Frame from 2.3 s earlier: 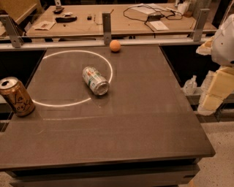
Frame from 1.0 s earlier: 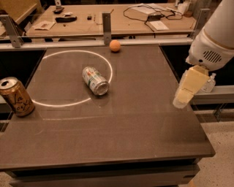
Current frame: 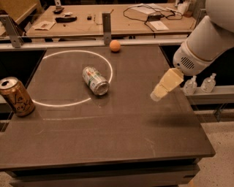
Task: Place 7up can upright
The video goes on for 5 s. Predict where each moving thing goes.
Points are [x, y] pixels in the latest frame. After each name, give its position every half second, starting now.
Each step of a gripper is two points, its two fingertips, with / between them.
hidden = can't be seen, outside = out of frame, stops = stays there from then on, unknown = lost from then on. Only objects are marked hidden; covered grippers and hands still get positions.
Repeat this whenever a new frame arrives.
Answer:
white and green 7up can: [96, 81] [96, 81] [96, 81] [96, 81] [96, 81] [96, 81] [96, 81] [96, 81] [96, 81] [97, 80] [100, 77]
robot gripper: [154, 98]/[176, 60] [148, 92]/[170, 56] [133, 84]/[160, 52] [116, 77]/[150, 51] [102, 75]/[140, 51] [89, 75]/[128, 51] [77, 79]/[117, 54] [76, 86]/[115, 63] [79, 93]/[113, 72] [85, 97]/[113, 78] [91, 92]/[114, 76]

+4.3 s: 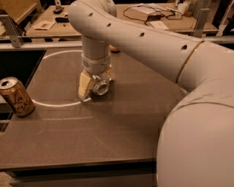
white and green 7up can: [96, 81] [99, 78] [102, 75] [107, 70] [116, 62] [119, 60] [122, 59] [131, 62] [131, 62] [131, 68] [130, 75]
robot gripper: [83, 98]/[112, 79] [89, 93]/[114, 76] [95, 88]/[115, 74] [102, 82]/[117, 70] [109, 74]/[119, 62] [112, 72]/[120, 61] [114, 70]/[121, 60] [122, 74]/[127, 62] [123, 75]/[128, 62] [122, 82]/[127, 68] [121, 89]/[126, 74]

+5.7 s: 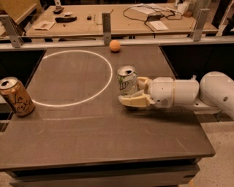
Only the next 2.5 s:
white and green 7up can: [128, 86] [128, 89] [129, 90] [130, 91] [131, 91] [132, 91]
robot gripper: [120, 99]/[125, 83] [120, 101]/[125, 85] [119, 102]/[125, 87] [121, 104]/[128, 85] [126, 107]/[134, 79] [132, 110]/[141, 73]

